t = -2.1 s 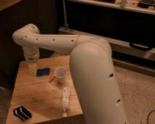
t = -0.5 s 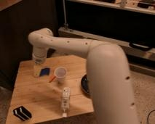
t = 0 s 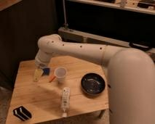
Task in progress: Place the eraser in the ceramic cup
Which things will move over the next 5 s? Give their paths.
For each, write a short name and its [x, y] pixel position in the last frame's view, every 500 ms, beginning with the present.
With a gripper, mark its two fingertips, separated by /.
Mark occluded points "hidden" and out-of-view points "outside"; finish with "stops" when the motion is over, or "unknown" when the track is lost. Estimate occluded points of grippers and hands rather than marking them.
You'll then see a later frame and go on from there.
robot's right gripper: [35, 80]/[36, 64] [31, 87]/[30, 69] [30, 92]/[29, 75] [24, 100]/[18, 82] [24, 104]/[17, 87] [24, 108]/[17, 89] [22, 109]/[13, 91] [24, 114]/[15, 97] [23, 120]/[15, 101] [18, 123]/[12, 104] [14, 120]/[10, 108]

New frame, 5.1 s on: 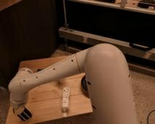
black eraser with white stripes: [23, 113] [22, 113] [25, 98] [30, 80] [35, 69] [41, 66] [49, 66] [54, 67] [58, 69] [59, 71] [60, 72]
robot's right gripper: [14, 118]/[11, 108] [13, 113]/[12, 112] [14, 100]/[14, 99] [19, 78]/[19, 77] [27, 67]/[26, 66] [33, 61]/[33, 60] [43, 62]/[42, 61] [49, 63]/[49, 62] [53, 64]/[53, 63] [54, 66]/[54, 65] [54, 66]/[54, 65]

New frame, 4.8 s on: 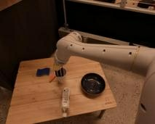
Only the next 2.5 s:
robot's right gripper: [54, 66]/[54, 65] [54, 66]/[54, 65] [54, 69]/[54, 63] [54, 75]/[55, 60] [54, 75]/[55, 58] [54, 74]/[55, 58]

